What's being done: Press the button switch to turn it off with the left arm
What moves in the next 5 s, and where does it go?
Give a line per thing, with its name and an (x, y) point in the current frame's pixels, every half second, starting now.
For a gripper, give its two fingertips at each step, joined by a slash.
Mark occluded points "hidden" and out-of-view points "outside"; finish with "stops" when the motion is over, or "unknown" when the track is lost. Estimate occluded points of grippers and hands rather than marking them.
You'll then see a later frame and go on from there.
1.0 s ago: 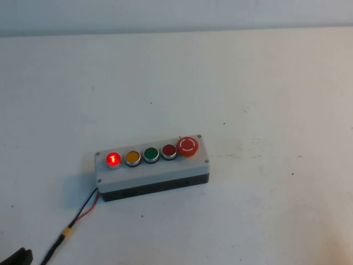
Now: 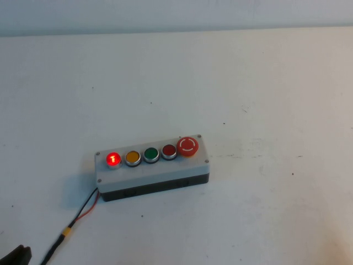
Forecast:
robot's left gripper: (24, 255)/(24, 255) (27, 238)/(27, 238) (32, 214)/(32, 214) (65, 178)/(65, 178) (98, 155)/(98, 155) (106, 149)/(106, 149) (117, 153)/(117, 153) (115, 154)/(115, 154) (115, 157)/(115, 157) (103, 121)/(103, 121) (42, 154)/(42, 154)

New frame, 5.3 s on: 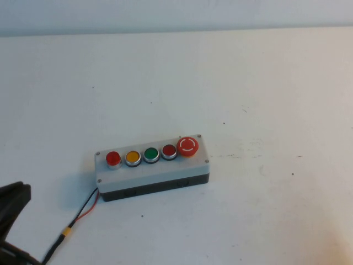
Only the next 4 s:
robot's left gripper: (24, 192)/(24, 192) outside outside (5, 254)/(5, 254) stops

